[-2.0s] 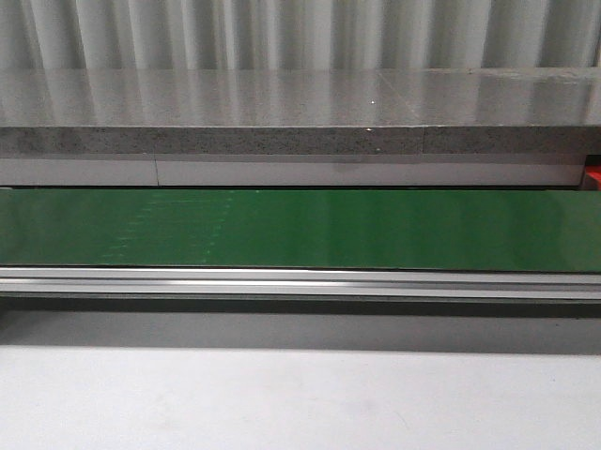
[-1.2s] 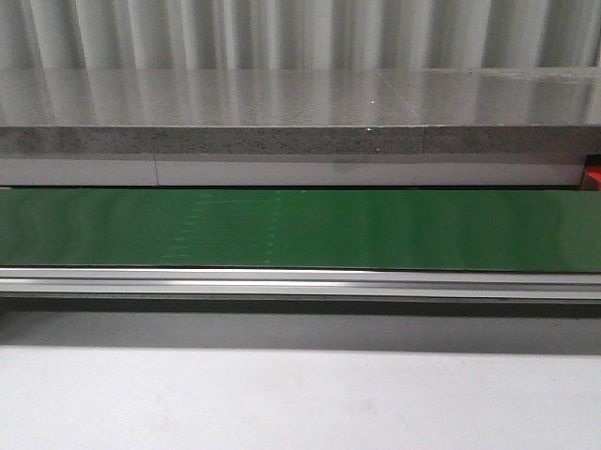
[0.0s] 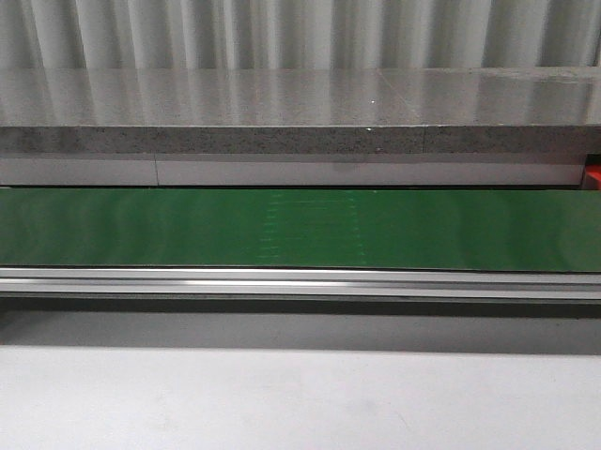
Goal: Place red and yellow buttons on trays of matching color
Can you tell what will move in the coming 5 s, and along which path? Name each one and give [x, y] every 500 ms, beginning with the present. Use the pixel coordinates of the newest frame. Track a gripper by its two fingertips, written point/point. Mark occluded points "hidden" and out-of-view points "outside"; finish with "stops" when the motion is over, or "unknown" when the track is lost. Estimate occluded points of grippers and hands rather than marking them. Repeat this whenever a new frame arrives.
red push button: hidden hidden hidden hidden hidden hidden hidden hidden [1, 199] [15, 189] [46, 181]

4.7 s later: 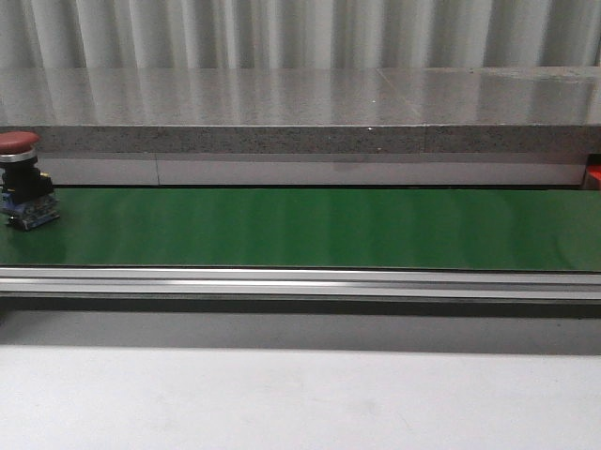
red push button: [25, 181] [62, 181] [97, 181] [131, 181] [165, 181] [201, 182] [238, 182] [274, 182] [309, 182] [344, 183] [384, 181]
yellow push button: hidden hidden hidden hidden hidden hidden [2, 197] [15, 194] [39, 189] [62, 185] [103, 185]
robot's right gripper: outside outside outside outside outside outside outside outside outside outside [538, 72]/[599, 77]

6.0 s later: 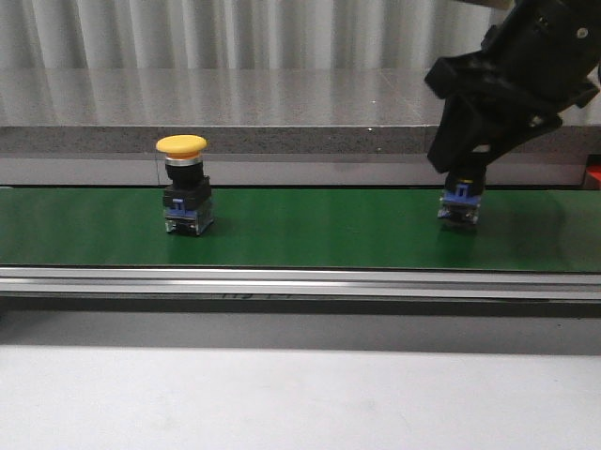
yellow push button: [186, 185] [221, 185] [257, 186] [292, 186] [330, 186] [368, 186] [406, 186] [450, 184] [485, 181] hidden hidden
robot's right gripper: [444, 163]/[472, 163] outside outside outside outside outside [557, 94]/outside [442, 160]/[484, 151] [542, 105]/[573, 104] outside outside

